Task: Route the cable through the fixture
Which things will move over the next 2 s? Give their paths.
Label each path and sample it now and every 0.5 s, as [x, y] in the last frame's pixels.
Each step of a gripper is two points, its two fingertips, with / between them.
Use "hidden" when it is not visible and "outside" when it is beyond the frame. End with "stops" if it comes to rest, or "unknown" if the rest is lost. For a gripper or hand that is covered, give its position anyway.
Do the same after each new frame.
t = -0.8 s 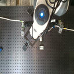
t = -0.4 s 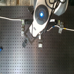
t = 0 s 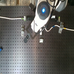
white cable: [40, 21] [40, 18] [39, 18] [39, 17] [38, 17]
robot's right gripper: [41, 22]/[42, 22] [41, 18]/[42, 18] [40, 18]/[40, 18] [39, 18]/[40, 18] [39, 18]/[40, 18]

